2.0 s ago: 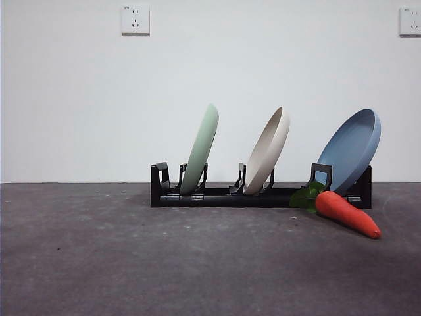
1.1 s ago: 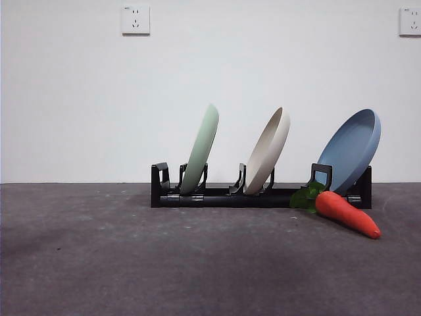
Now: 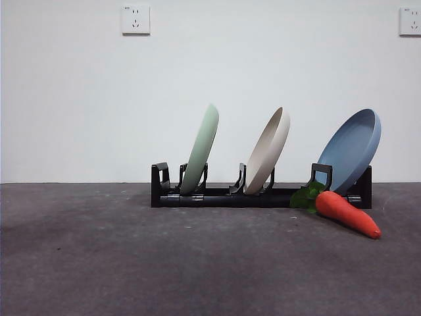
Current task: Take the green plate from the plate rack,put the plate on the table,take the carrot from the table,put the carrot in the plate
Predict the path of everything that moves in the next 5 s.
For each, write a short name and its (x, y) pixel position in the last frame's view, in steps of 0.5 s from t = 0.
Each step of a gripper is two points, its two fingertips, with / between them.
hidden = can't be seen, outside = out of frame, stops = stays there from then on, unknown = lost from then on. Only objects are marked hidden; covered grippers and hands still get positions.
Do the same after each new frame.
green plate: (200, 149) (200, 149) (200, 149) (200, 149) (199, 145) (185, 64) (189, 85) (207, 200) (206, 229) stops
left gripper: outside (153, 55)/(191, 25) (186, 118)/(221, 106) (202, 128)/(223, 125) (202, 124)/(216, 125) (189, 31)/(201, 33) (208, 72)/(215, 73) (219, 217)/(217, 202) (222, 253)/(218, 233) (266, 123)/(228, 90) outside

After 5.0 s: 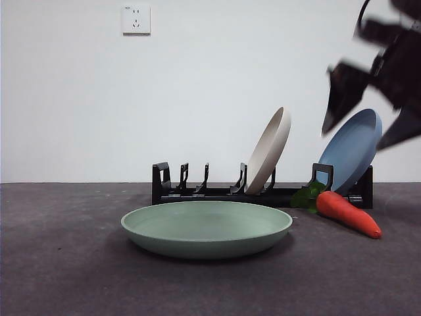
orange carrot with green leaves: (337, 211) (339, 211) (340, 201) (301, 174) (206, 203) (201, 217) stops
right gripper: (323, 134)/(377, 149) (313, 188)/(354, 191) (322, 196)/(342, 194) (282, 169)/(302, 166) (186, 192)/(213, 191) (193, 164)/(239, 177) (268, 39)/(332, 80) outside outside outside outside

